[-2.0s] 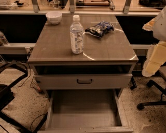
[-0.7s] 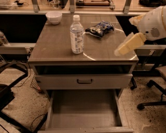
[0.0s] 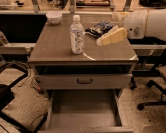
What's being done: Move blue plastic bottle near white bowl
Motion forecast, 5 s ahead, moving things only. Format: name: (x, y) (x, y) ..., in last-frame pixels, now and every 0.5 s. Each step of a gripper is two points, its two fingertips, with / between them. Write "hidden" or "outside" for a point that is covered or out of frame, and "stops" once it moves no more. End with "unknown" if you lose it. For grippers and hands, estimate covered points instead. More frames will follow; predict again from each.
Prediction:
clear plastic water bottle: (77, 35) (77, 35) (77, 35) (77, 35) (77, 35) (77, 35) (77, 35) (77, 34) (76, 34) (76, 26) (77, 19)
robot gripper with yellow fingers: (98, 42)/(113, 15) (96, 42)/(111, 14) (90, 41)/(106, 16) (83, 41)/(99, 19) (79, 42)/(94, 22) (75, 44)/(90, 25) (71, 42)/(84, 27) (69, 37)/(76, 28) (70, 36)/(75, 29) (70, 27)/(76, 21) (71, 18)/(77, 13)

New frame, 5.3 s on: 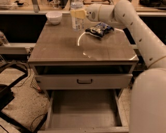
clear plastic water bottle: (77, 13) (82, 7) (82, 5) (79, 5) (77, 6) (75, 8) (73, 10) (72, 12) stops
robot gripper with yellow fingers: (71, 12)/(77, 8) (77, 4)/(82, 2) (77, 2)/(82, 0) (74, 2)/(79, 0) (72, 2)/(77, 0) (70, 7)/(75, 4) (67, 10)/(73, 6) (67, 11)/(72, 8) stops

